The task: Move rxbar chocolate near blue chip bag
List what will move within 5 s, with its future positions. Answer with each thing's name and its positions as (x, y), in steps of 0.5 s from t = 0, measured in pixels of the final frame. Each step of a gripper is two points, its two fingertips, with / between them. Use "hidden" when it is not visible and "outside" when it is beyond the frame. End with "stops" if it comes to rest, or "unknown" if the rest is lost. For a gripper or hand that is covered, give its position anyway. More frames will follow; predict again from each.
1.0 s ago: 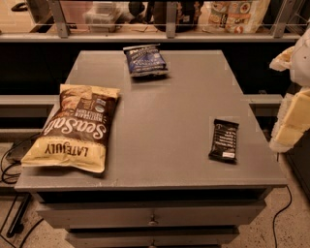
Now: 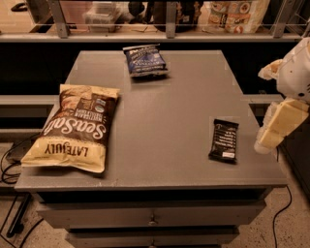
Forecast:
black rxbar chocolate bar: (224, 140) (224, 140) (224, 140) (224, 140) (224, 140) (224, 141) (224, 142) (222, 134) (214, 108) (210, 102) (199, 98)
robot gripper with yellow fingers: (260, 149)/(260, 74) (252, 153)/(253, 85) (243, 156)/(246, 96) (238, 162)/(242, 104) (234, 166)/(237, 110) (229, 163)/(230, 121) (227, 156)/(227, 127) (225, 147)/(224, 118) (219, 122)/(217, 91) (214, 116)/(214, 85) (201, 112)/(204, 85)

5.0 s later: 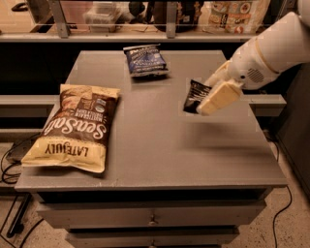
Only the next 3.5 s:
black rxbar chocolate bar: (199, 98) (179, 74) (174, 67) (172, 67) (170, 67) (168, 66) (171, 70) (174, 74)
robot gripper with yellow fingers: (201, 112)/(204, 85) (178, 86)/(188, 64) (172, 80)/(183, 59) (171, 80)/(182, 59) (167, 79)/(178, 61) (166, 78)/(177, 60) (164, 78)/(181, 56) (162, 80)/(185, 53)

